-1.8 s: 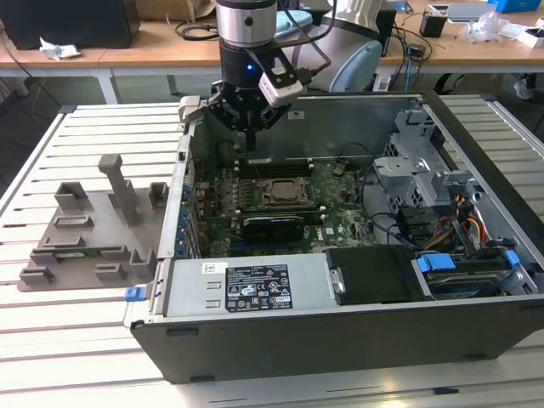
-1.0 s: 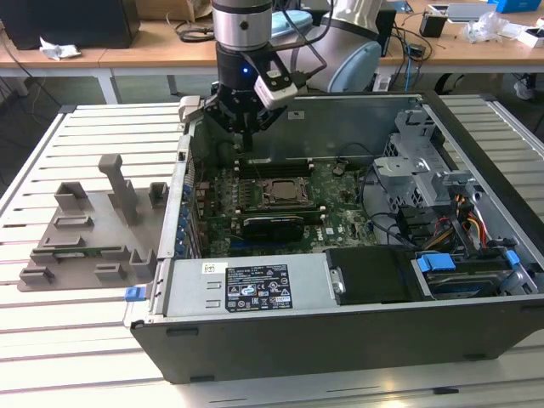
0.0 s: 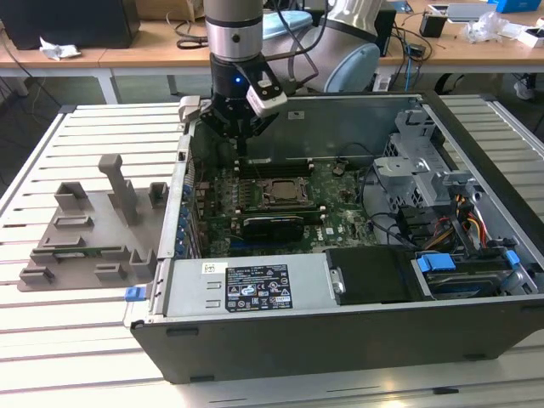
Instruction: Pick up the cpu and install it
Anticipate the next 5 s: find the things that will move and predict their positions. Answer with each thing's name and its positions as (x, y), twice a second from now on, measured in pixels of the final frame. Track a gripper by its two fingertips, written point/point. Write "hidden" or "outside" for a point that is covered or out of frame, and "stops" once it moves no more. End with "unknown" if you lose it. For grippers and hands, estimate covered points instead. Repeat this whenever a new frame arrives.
thin metal CPU socket lever: (258, 173) (264, 173) (269, 172) (275, 171) stops
gripper: (240, 158)/(240, 158) (242, 158)/(242, 158) (250, 158)/(249, 158) (257, 158)/(256, 158) (264, 158)/(264, 158) (264, 158)/(264, 158) (264, 158)/(264, 158) (264, 159)/(264, 159) (264, 161)/(264, 161) (264, 166)/(264, 166) (264, 170)/(264, 170)

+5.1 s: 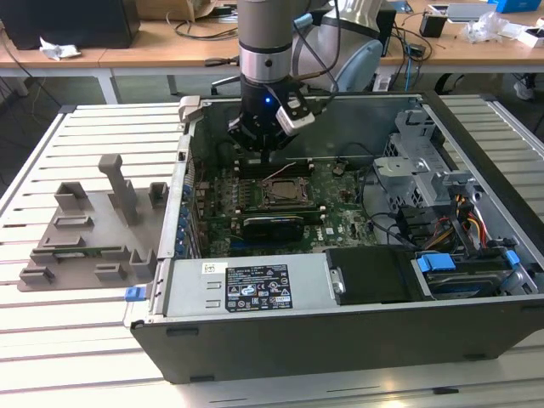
gripper: (264, 170)/(264, 170) (264, 172)/(264, 172) (264, 173)/(264, 173) (264, 175)/(264, 175) (265, 176)/(264, 176) (266, 176)/(266, 176) (268, 176)/(267, 176) (272, 176)/(272, 176) (281, 176)/(281, 176) (286, 178)/(286, 178) (289, 179)/(289, 179)

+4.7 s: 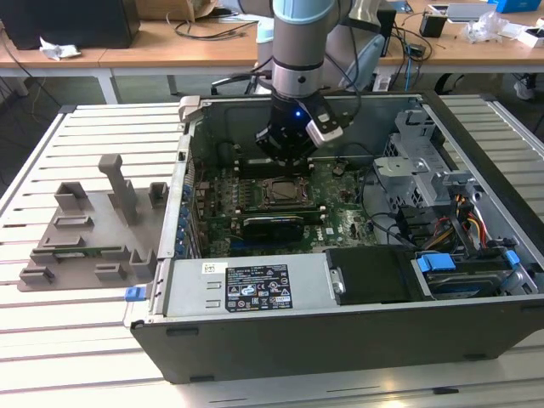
gripper: (288, 179)/(287, 179) (290, 179)/(289, 179) (290, 181)/(290, 181) (291, 183)/(291, 183) (292, 183)/(291, 183) (292, 181)/(292, 181) (293, 181)/(292, 181) (293, 184)/(293, 184) (294, 180)/(294, 180) (294, 174)/(294, 174) (295, 169)/(295, 169)

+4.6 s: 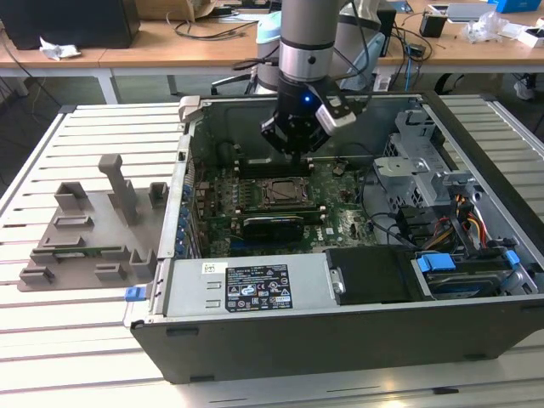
thin metal CPU socket lever: (303, 190) (303, 190) (303, 190) (303, 190) (303, 190) (303, 190) (303, 190) (303, 190) (299, 193) (295, 196) (291, 198)
gripper: (295, 173)/(294, 173) (295, 169)/(295, 169) (296, 163)/(295, 163) (296, 162)/(295, 162) (296, 162)/(295, 162) (296, 163)/(296, 163) (297, 171)/(297, 171) (299, 180)/(298, 180) (293, 187)/(293, 187) (288, 201)/(288, 201) (282, 208)/(282, 208)

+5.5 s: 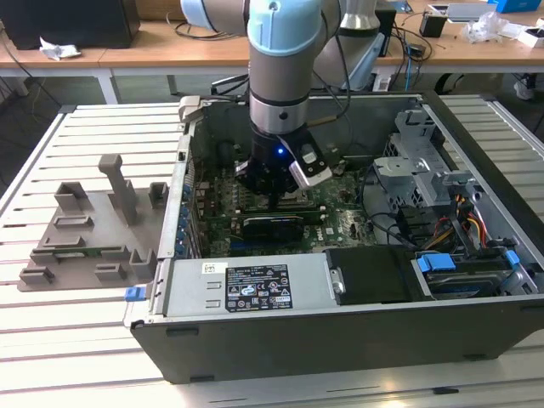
gripper: (273, 212)/(273, 212) (264, 212)/(264, 212) (262, 213)/(261, 213) (261, 212)/(260, 212) (261, 211)/(261, 211) (261, 211)/(261, 211) (268, 204)/(268, 204) (278, 199)/(278, 199) (287, 199)/(286, 199) (288, 199)/(287, 199) (288, 188)/(288, 188)

